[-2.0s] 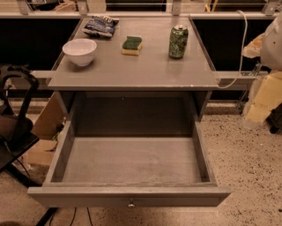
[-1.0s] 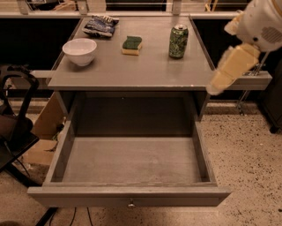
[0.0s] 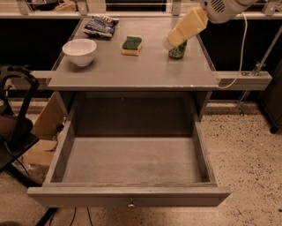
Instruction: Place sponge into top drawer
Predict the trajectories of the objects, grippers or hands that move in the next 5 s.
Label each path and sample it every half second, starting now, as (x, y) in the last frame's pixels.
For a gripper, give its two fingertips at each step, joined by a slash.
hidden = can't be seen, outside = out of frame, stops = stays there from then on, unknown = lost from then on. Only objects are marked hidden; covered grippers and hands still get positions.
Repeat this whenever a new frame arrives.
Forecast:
robot gripper: (167, 45)/(204, 3) (163, 44)/(201, 5) (155, 42)/(190, 9) (138, 39)/(170, 14) (128, 40)/(159, 18) (124, 36)/(157, 19) (116, 35)/(156, 26) (112, 39)/(149, 32) (113, 47)/(145, 41) (116, 53)/(142, 49) (119, 53)/(141, 49)

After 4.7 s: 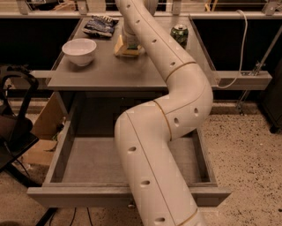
green and yellow sponge: (132, 46) (132, 46) (136, 45) (145, 42) (162, 36) (177, 20) (186, 1) hidden (184, 1) (181, 10) (178, 20)
green soda can: (178, 41) (178, 41) (178, 41) (179, 41) (180, 41) (191, 44) (192, 53) stops
robot gripper: (116, 53)/(142, 49) (121, 52)/(141, 49) (126, 52)/(144, 49) (136, 49)/(154, 46) (154, 44)/(172, 38) (168, 28)/(185, 21) (177, 7)/(195, 1) (180, 5)/(197, 1) (178, 10)/(196, 2) (179, 27)/(195, 14) (180, 43)/(195, 26)

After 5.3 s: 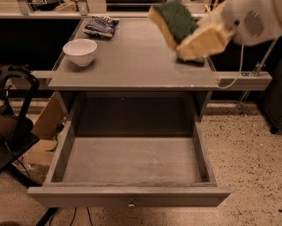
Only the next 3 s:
green and yellow sponge: (175, 26) (160, 100) (154, 137) (154, 143) (154, 144) (157, 144) (160, 153)
robot gripper: (181, 54)/(195, 34) (166, 119)/(175, 104) (159, 152)/(166, 140) (158, 157)/(165, 145) (157, 159)/(165, 147) (157, 159)/(168, 144) (151, 166)/(172, 144)

